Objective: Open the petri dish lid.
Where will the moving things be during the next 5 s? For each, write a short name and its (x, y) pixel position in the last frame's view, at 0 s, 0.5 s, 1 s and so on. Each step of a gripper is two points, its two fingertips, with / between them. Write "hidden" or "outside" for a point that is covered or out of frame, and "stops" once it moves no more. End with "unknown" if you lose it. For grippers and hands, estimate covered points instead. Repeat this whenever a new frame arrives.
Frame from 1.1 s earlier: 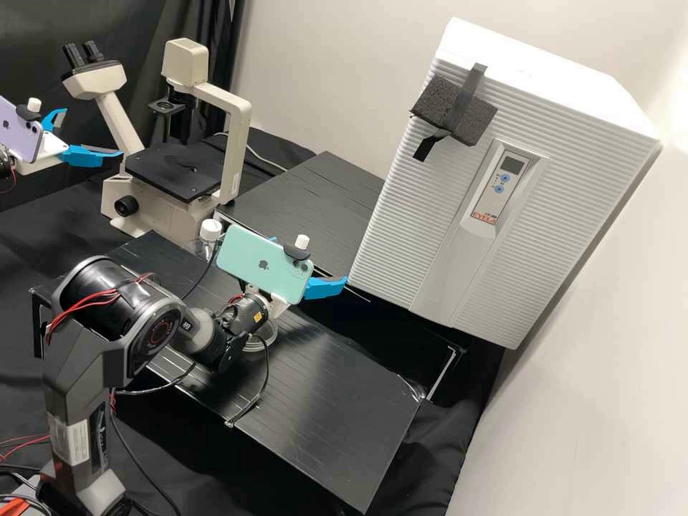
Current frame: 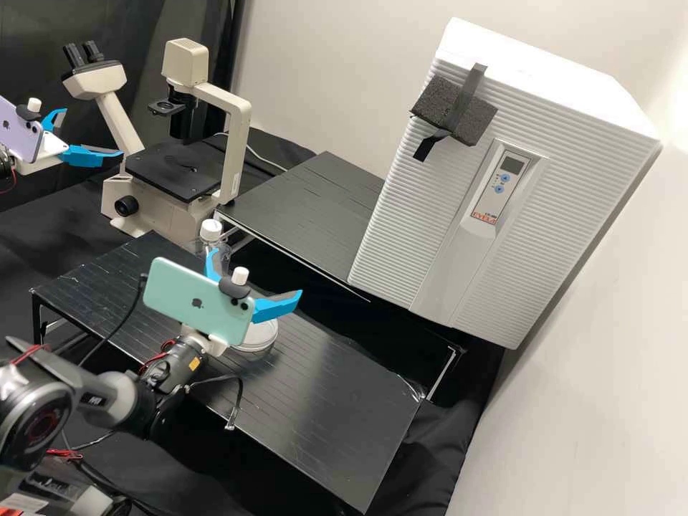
robot's right gripper: (297, 302)/(215, 258) (279, 292)/(192, 252) (293, 305)/(211, 261) (293, 316)/(212, 272) (293, 329)/(214, 288) (293, 333)/(214, 293) (288, 327)/(224, 293) (289, 328)/(225, 293) (286, 324)/(221, 290) (290, 328)/(210, 287) (292, 326)/(210, 283)

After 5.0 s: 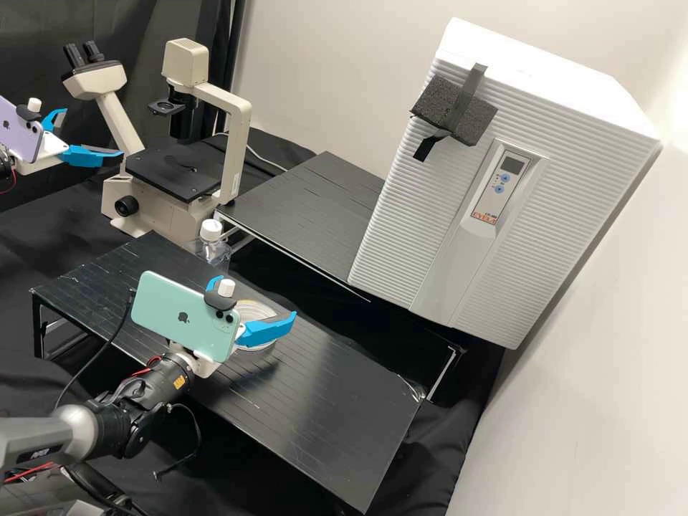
clear petri dish lid: (253, 324) (254, 322) (254, 322) (254, 322) (252, 321) (251, 317) (272, 325) (296, 340) (303, 353) (309, 363) (307, 370)
robot's right gripper: (292, 326)/(210, 283) (288, 336)/(208, 293) (286, 338)/(205, 296) (284, 337)/(220, 300) (285, 337)/(221, 300) (285, 338)/(221, 300) (292, 338)/(228, 297) (324, 371)/(270, 316) (330, 382)/(279, 325) (337, 401)/(279, 329) (332, 402)/(279, 329)

